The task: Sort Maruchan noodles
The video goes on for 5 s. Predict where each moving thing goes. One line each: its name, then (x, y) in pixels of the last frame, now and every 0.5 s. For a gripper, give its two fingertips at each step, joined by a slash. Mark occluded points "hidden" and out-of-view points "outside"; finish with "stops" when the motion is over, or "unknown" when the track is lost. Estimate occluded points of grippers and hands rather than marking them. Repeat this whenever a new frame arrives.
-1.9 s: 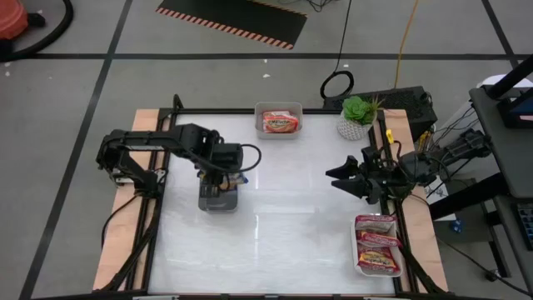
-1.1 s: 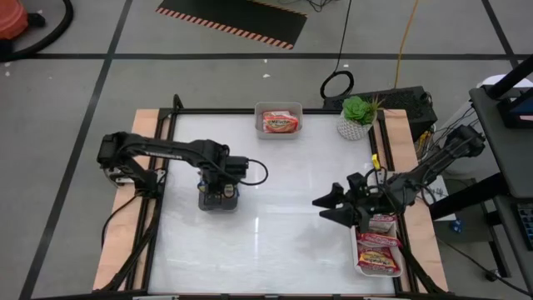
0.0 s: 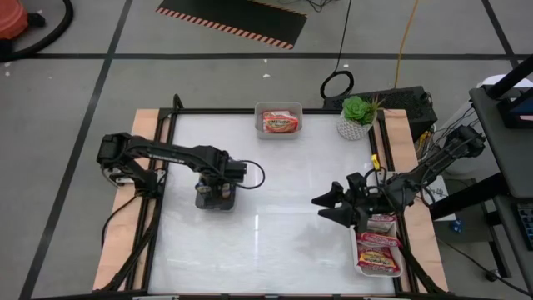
robot's left gripper: (213, 178)/(214, 194) (218, 157)/(226, 177) (237, 144)/(246, 163) (263, 140)/(264, 153) (268, 148)/(268, 149) (264, 150)/(265, 151) (265, 148)/(266, 149) (265, 157)/(265, 157) (256, 158)/(256, 158) (234, 161)/(234, 161) (223, 159)/(223, 159)
robot's right gripper: (319, 210)/(312, 201) (317, 220)/(312, 204) (320, 216)/(316, 199) (333, 193)/(332, 190) (330, 198)/(330, 198) (335, 210)/(335, 210) (341, 224)/(341, 224) (342, 223)/(342, 223) (344, 218)/(344, 218) (341, 210)/(341, 210) (336, 187)/(336, 187)

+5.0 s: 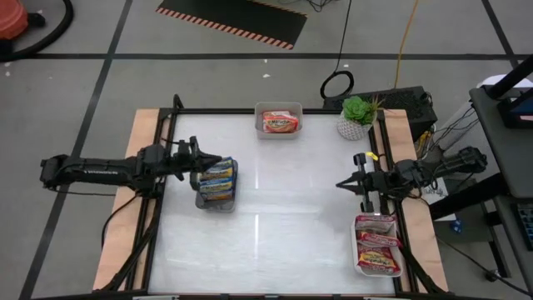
robot's left gripper: (223, 159)/(223, 159) (220, 163)/(220, 163) (220, 164)/(220, 164) (216, 165)/(216, 165) (207, 165)/(207, 165) (205, 166)/(205, 166) (208, 176)/(208, 177) (207, 184)/(207, 184) (204, 184)/(204, 184) (202, 184)/(202, 184) (205, 187)/(205, 187)
robot's right gripper: (336, 187)/(336, 187) (334, 192)/(334, 192) (333, 189)/(333, 189) (329, 168)/(329, 168) stops

